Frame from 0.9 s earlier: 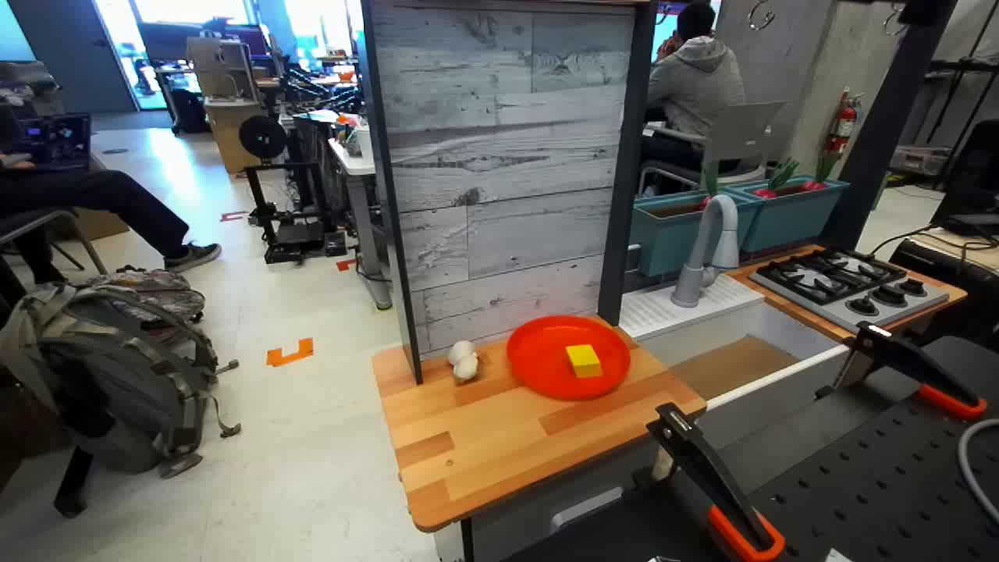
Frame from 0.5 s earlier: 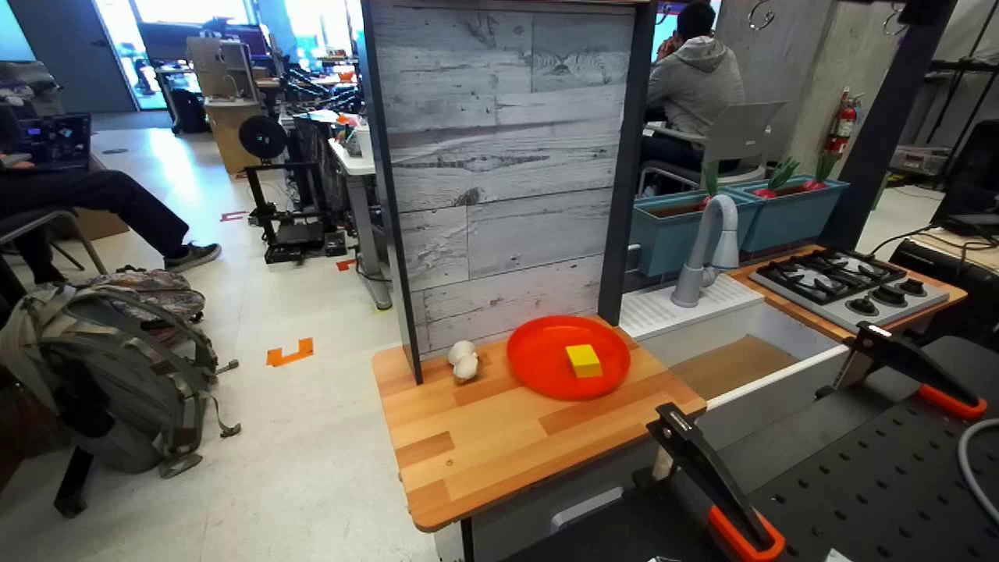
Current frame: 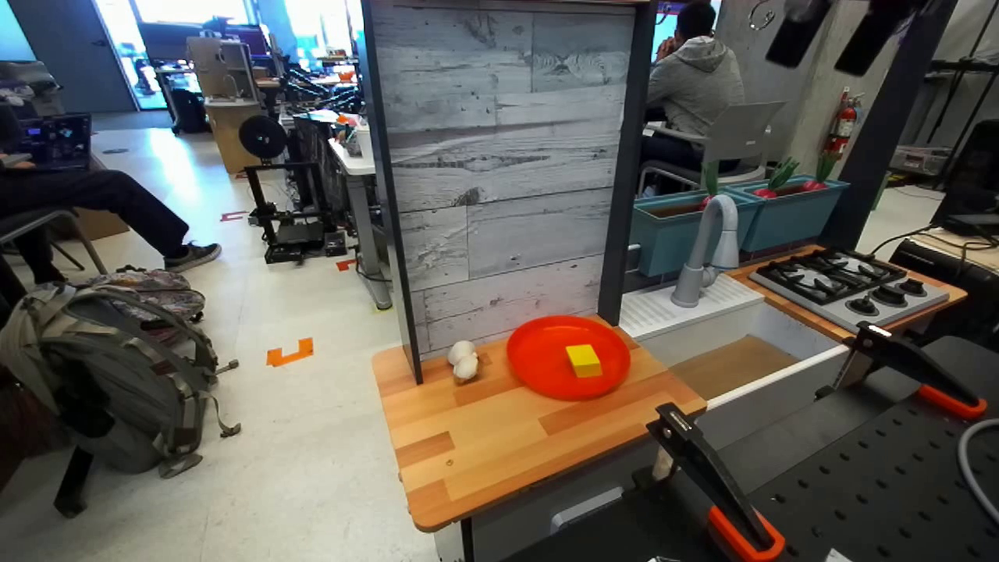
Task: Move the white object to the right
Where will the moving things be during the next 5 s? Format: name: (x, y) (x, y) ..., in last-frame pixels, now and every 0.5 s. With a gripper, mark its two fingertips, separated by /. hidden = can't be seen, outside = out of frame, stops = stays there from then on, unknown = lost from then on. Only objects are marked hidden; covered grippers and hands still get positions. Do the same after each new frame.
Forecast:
small white plush toy: (464, 361) (464, 361) (464, 361) (464, 361) (464, 361) (462, 361) (460, 364) (462, 370) (531, 343) (643, 309) (690, 325)
gripper: (848, 71)/(787, 64) (726, 203)/(667, 215) (597, 282)/(539, 298) (520, 334)/(463, 348) (497, 348)/(443, 361) (478, 363)/(439, 373) (463, 372)/(452, 375) (467, 377)/(459, 380) (540, 351)/(531, 354) (658, 313)/(650, 315) (698, 335)/(690, 336)

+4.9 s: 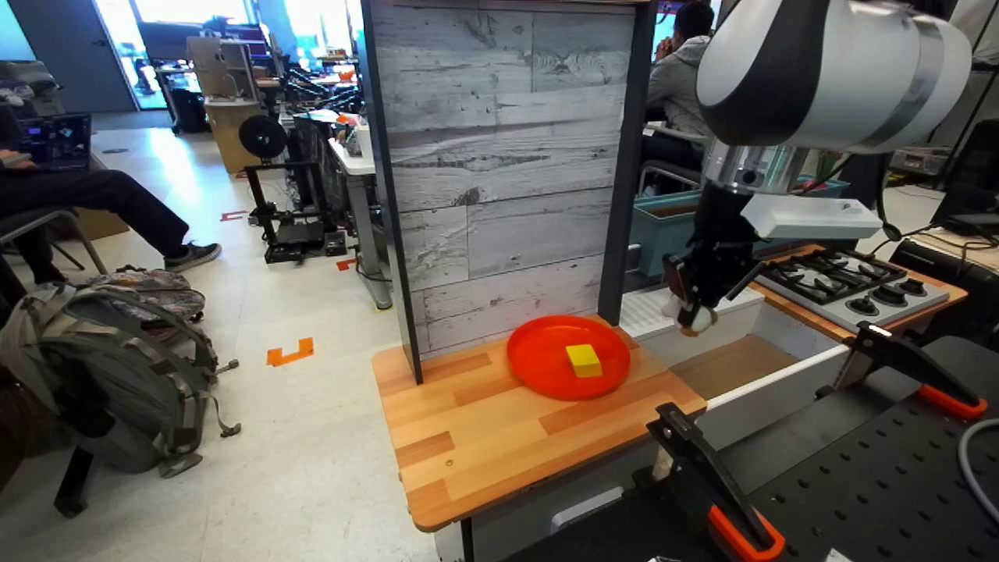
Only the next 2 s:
small white plush toy: (688, 312) (694, 359) (678, 369) (667, 374) (667, 372)
gripper: (695, 323)/(686, 324) (702, 370)/(693, 371) (686, 384)/(678, 385) (677, 380)/(661, 383) (684, 344)/(640, 351)

